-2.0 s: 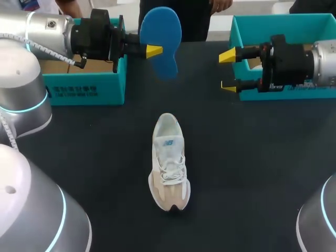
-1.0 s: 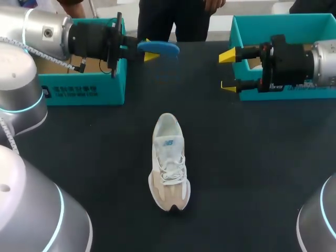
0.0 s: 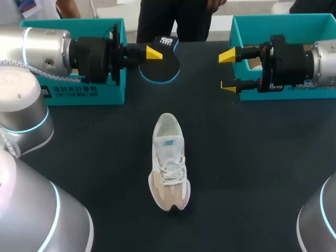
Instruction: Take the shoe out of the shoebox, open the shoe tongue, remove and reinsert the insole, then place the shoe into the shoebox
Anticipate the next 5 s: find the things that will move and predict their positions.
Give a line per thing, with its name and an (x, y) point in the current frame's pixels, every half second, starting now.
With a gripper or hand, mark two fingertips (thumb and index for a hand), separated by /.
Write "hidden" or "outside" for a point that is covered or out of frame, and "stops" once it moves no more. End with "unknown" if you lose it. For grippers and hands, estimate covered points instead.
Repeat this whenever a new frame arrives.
black and blue insole: (160, 61) (160, 69) (169, 71) (183, 69) (191, 67) (194, 65) (194, 65) (193, 66) (190, 58) (187, 50) (183, 54)
human hand on the right: (207, 3)/(208, 11) (203, 3)/(204, 11) (203, 3)/(204, 11) (205, 3)/(206, 12) (203, 4)/(203, 12) (196, 4)/(196, 12) (184, 2)/(181, 8) (178, 3)/(180, 11) outside outside outside
robot's left gripper: (162, 60)/(161, 62) (162, 74)/(162, 75) (168, 73)/(168, 74) (183, 72)/(183, 73) (190, 68)/(190, 70) (194, 67)/(194, 68) (195, 65)/(195, 68) (177, 56)/(177, 80) (152, 70)/(151, 102) (142, 82)/(139, 113) (139, 95)/(134, 125)
robot's right gripper: (219, 63)/(221, 85) (219, 63)/(221, 85) (209, 68)/(211, 90) (196, 69)/(197, 87) (193, 75)/(193, 83) (192, 75)/(192, 80) (191, 77)/(191, 79) (190, 77)/(190, 78) (188, 74)/(188, 75) (184, 71)/(184, 71) (183, 72)/(183, 72)

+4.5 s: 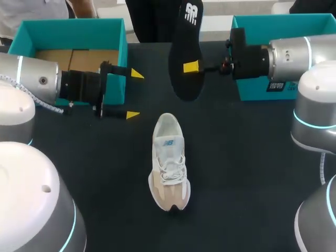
black and blue insole: (187, 50) (183, 54) (179, 57) (175, 60) (173, 66) (170, 78) (165, 88) (165, 91) (167, 99) (167, 108) (168, 114)
robot's left gripper: (142, 82)/(139, 113) (139, 95)/(134, 125) (135, 110)/(127, 137) (139, 120)/(133, 147) (147, 122)/(141, 148) (148, 123)/(143, 149) (149, 124)/(145, 149) (151, 122)/(147, 148) stops
robot's right gripper: (184, 71)/(184, 71) (183, 72)/(183, 72) (181, 78)/(181, 77) (173, 86)/(173, 86) (173, 86)/(173, 86) (168, 106)/(168, 106) (162, 113)/(162, 112) (163, 113)/(163, 113) (165, 121)/(165, 120) (166, 132)/(166, 131) (166, 137)/(166, 137)

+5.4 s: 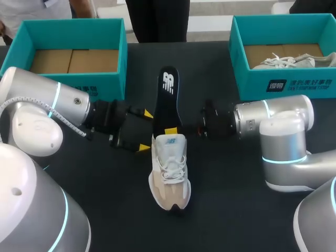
black and blue insole: (168, 112) (167, 112) (168, 116) (168, 123) (168, 123) (167, 125) (167, 129) (166, 133) (166, 143) (168, 144) (167, 149)
robot's right gripper: (165, 135)/(166, 133) (164, 130)/(165, 127) (167, 130)/(167, 129) (167, 141)/(167, 141) (166, 132)/(167, 130) (168, 138)/(168, 138) (168, 140)/(168, 139) (166, 131)/(166, 130) (165, 142)/(165, 142) (164, 139)/(164, 137) (162, 139)/(162, 139)

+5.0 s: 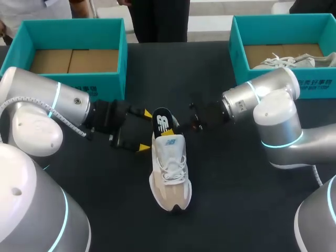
black and blue insole: (167, 149) (168, 151) (169, 153) (169, 155) (169, 157) (169, 159) (169, 160) stops
robot's right gripper: (162, 139)/(162, 139) (164, 145)/(164, 144) (164, 136)/(164, 134) (164, 141)/(164, 141) (165, 144)/(166, 144) (164, 138)/(164, 137) (161, 126)/(162, 124) (160, 115)/(161, 112) (169, 107)/(171, 104) (186, 112)/(186, 112) (183, 113)/(183, 113)

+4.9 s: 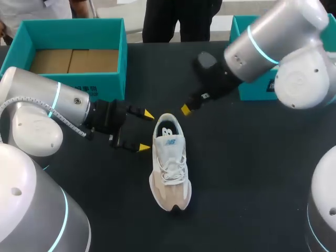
human hand on the left: outside outside outside (149, 5)/(148, 11) (151, 5)/(149, 11) (155, 3)/(152, 9) (158, 3)/(156, 8) (159, 1)/(156, 5) outside outside outside
robot's left gripper: (152, 123)/(149, 148) (144, 116)/(141, 142) (123, 103)/(122, 129) stops
robot's right gripper: (184, 114)/(184, 114) (183, 111)/(183, 111) (169, 129)/(169, 129) (165, 132)/(165, 132) (168, 140)/(168, 140) (171, 147)/(171, 147) (169, 138)/(169, 138) (169, 142)/(169, 142) (167, 142)/(167, 142) (170, 146)/(170, 146) (163, 150)/(173, 150)

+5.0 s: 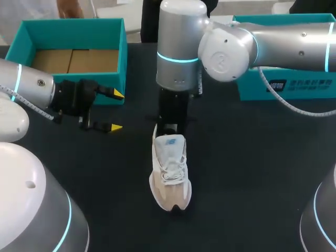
robot's right gripper: (163, 150)/(173, 150) (153, 153)/(181, 153) (150, 148)/(178, 147) (150, 143)/(180, 142) (149, 143)/(180, 143) (159, 150)/(174, 151) (163, 147)/(176, 147) (164, 145)/(177, 144) (158, 129)/(184, 117) (157, 133)/(178, 114) (166, 128)/(175, 104)

